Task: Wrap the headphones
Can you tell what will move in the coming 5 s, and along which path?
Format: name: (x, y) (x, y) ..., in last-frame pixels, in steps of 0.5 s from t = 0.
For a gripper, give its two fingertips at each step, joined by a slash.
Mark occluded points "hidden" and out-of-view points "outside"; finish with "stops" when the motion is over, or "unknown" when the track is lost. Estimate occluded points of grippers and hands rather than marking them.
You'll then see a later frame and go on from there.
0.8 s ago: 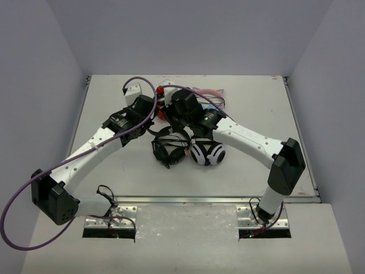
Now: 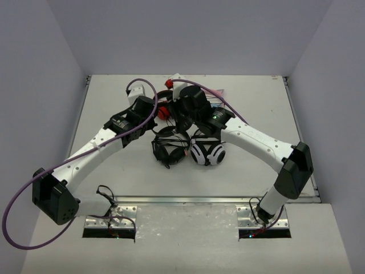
small black headphones: (168, 108) (161, 107) (154, 106) (136, 109) (127, 119) (123, 125) stops
robot's left gripper: (149, 120)/(149, 120) (145, 119)/(145, 119) (132, 108)/(132, 108) (111, 105)/(111, 105) (111, 116)/(111, 116) (106, 121)/(108, 121) (95, 122)/(113, 121) (70, 106)/(89, 94) (87, 133)/(109, 126) (77, 132)/(100, 121) (78, 134)/(101, 124)
robot's right gripper: (171, 108)/(175, 106) (170, 110)/(184, 101) (195, 114)/(216, 103) (207, 135)/(227, 123) (206, 137)/(225, 125) (206, 138)/(225, 126) (207, 138)/(225, 126) (213, 137)/(233, 127) (244, 143)/(268, 138) (251, 153)/(275, 149) (253, 152)/(277, 149)

